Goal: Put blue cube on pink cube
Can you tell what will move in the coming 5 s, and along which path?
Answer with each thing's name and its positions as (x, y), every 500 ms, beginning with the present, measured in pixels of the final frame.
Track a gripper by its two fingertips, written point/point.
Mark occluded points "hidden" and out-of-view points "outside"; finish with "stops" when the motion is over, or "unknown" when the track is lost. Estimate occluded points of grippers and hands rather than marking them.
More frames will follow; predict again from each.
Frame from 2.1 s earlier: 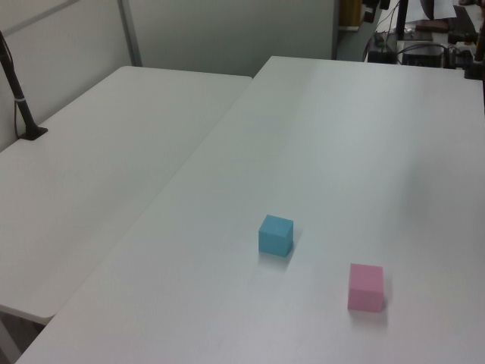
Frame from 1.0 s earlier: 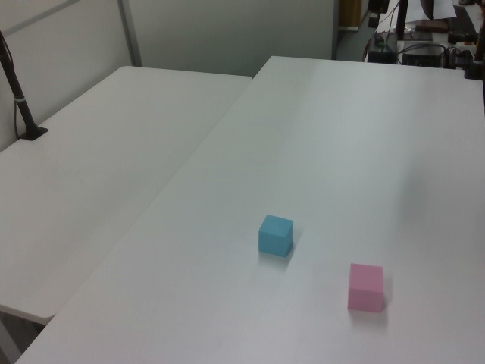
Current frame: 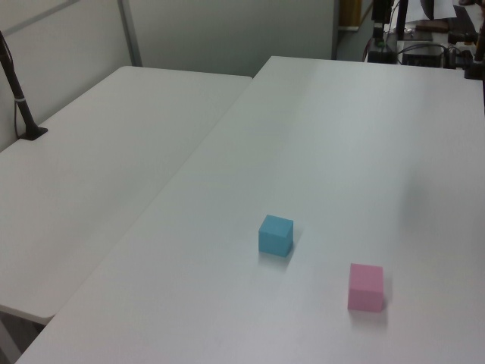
gripper: (385, 25)/(378, 38) (382, 30)/(375, 43) (372, 38)/(361, 50) (346, 96)/(331, 111) (324, 151)/(307, 168) (307, 167)/(288, 185) (303, 191)/(286, 215) (295, 210)/(277, 237) (295, 220)/(277, 247) (294, 222)/(278, 249) (289, 226)/(279, 241)

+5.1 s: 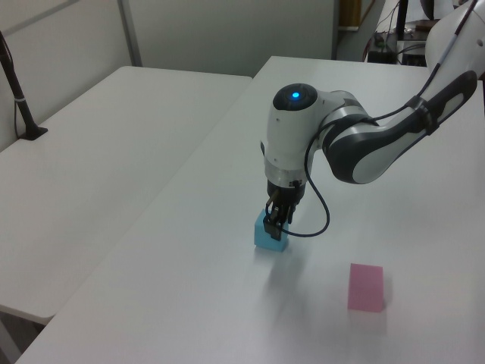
blue cube: (271, 231) (273, 205) (310, 160) (379, 185) (387, 224) (379, 248) (374, 264) (372, 266) stops
gripper: (287, 224)/(277, 238) (285, 202)/(274, 216) (325, 148)/(316, 163) (399, 173)/(397, 191) (402, 211)/(400, 229) (392, 235)/(391, 254) (388, 253)/(386, 274) (386, 251)/(383, 274) (380, 214)/(367, 247) (361, 101)/(337, 121) (381, 29)/(367, 46)

